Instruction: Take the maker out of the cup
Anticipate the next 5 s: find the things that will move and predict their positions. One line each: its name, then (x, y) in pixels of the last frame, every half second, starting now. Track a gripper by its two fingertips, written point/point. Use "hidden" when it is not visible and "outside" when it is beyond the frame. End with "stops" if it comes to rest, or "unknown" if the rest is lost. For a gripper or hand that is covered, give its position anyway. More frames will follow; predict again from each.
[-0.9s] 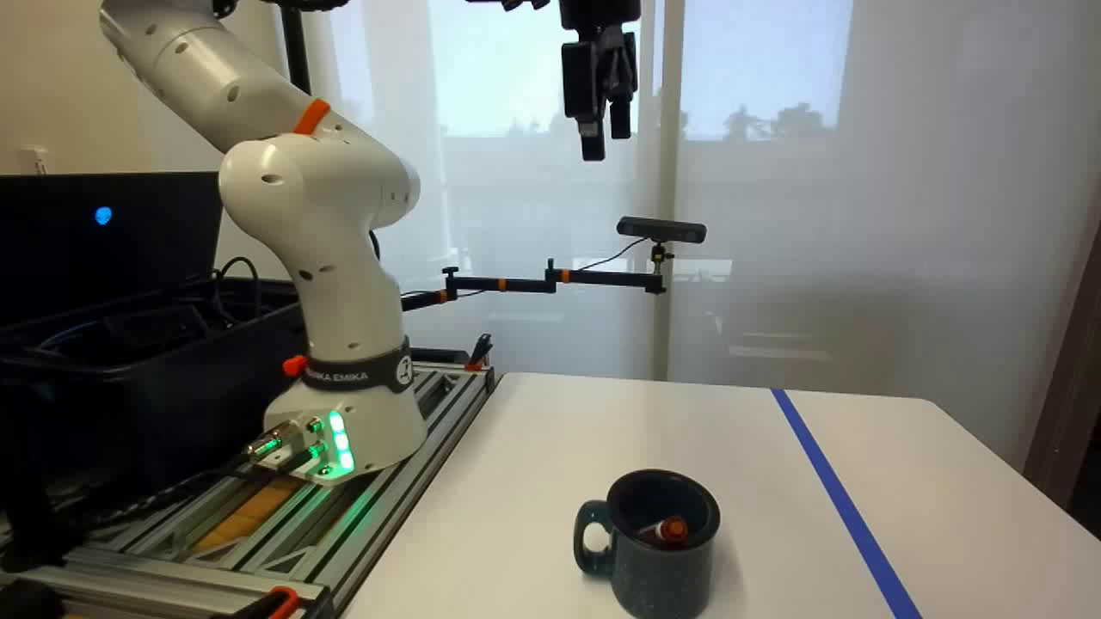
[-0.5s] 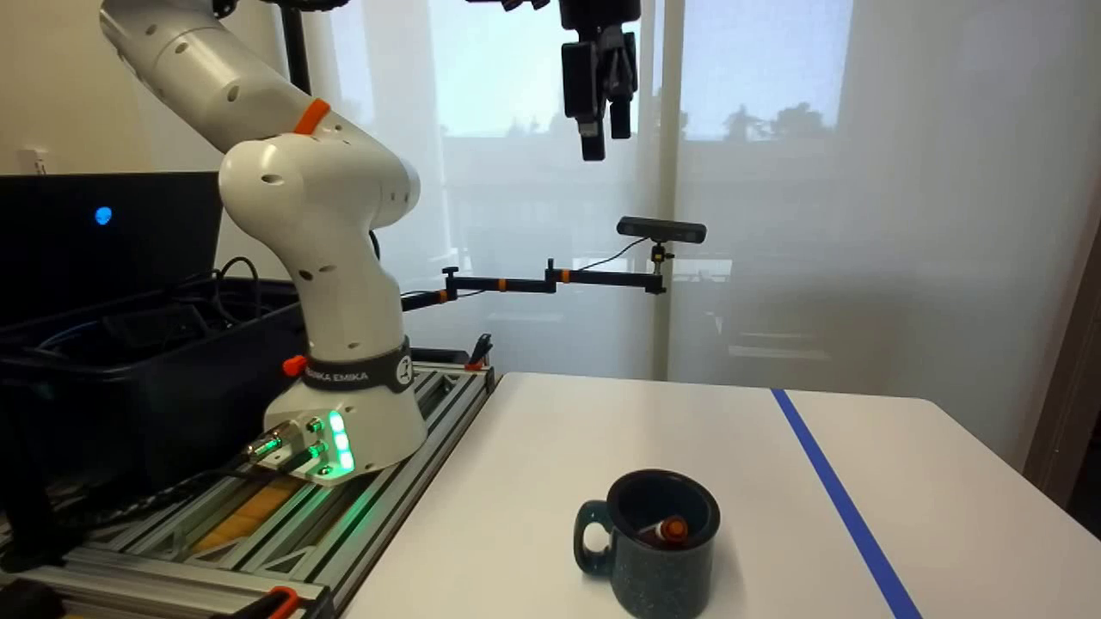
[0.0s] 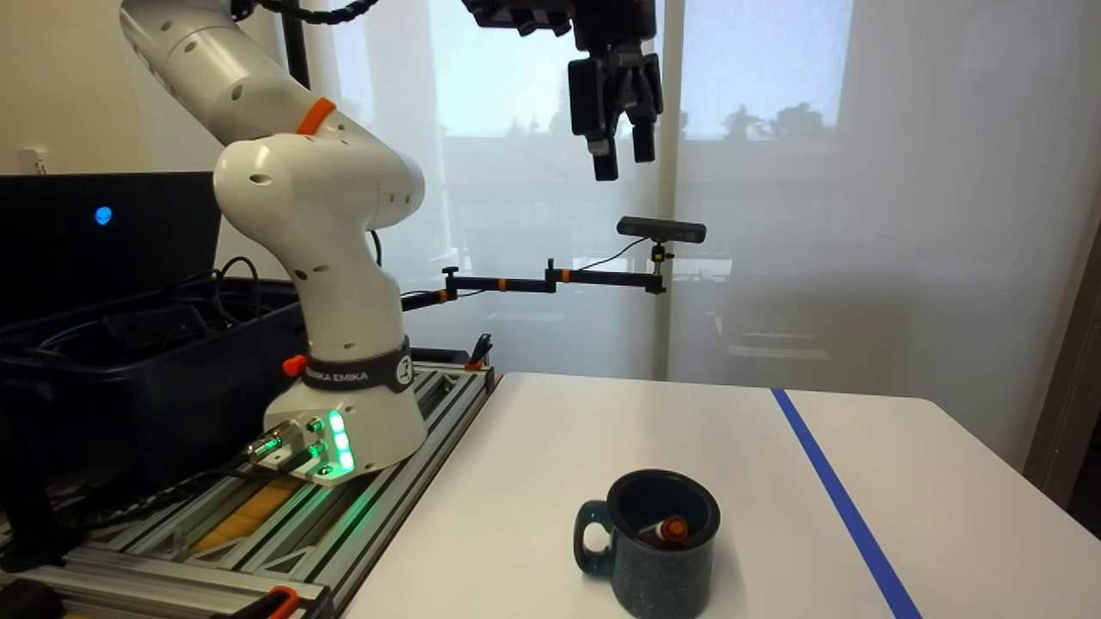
gripper: (608, 182)/(643, 165) (640, 241)/(698, 221) (660, 285)/(755, 265) (594, 362)/(708, 367) (599, 400)/(702, 411) (607, 407)/(707, 416) (618, 431)/(716, 437) (627, 469)/(726, 471) (638, 497)/(718, 498) (655, 518)/(679, 519) (643, 530)/(679, 532)

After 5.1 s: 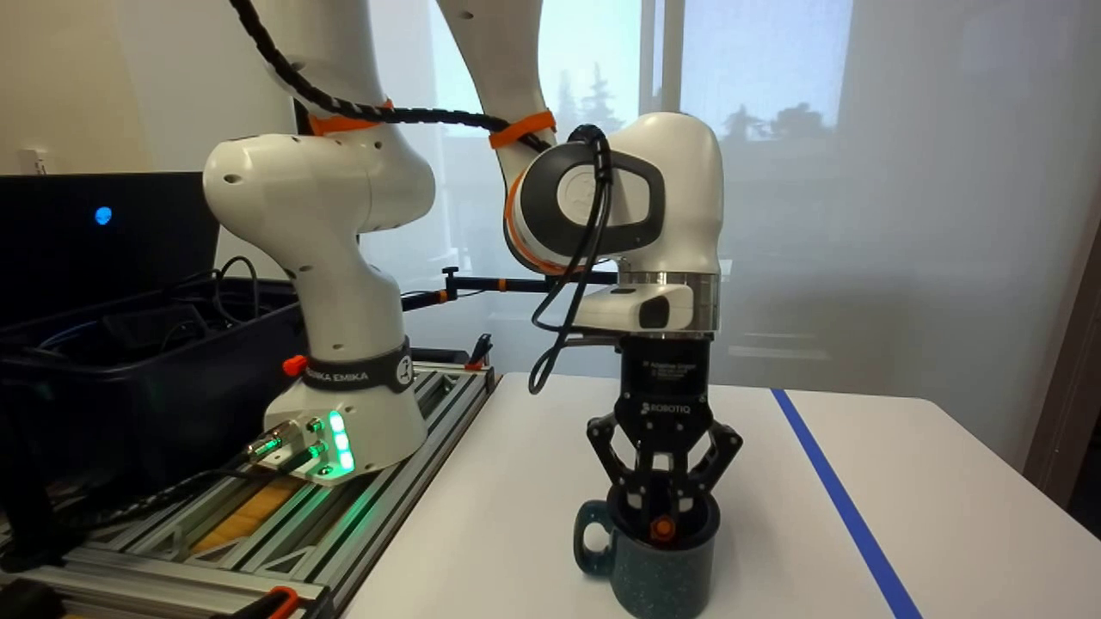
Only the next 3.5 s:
marker with orange cap: (659, 538) (672, 527) (707, 475) (787, 455) (814, 547) hidden hidden hidden
gripper: (645, 534)/(670, 536) (660, 526)/(680, 527) (689, 473)/(712, 475) (787, 445)/(817, 445) (799, 560)/(830, 567) outside outside outside

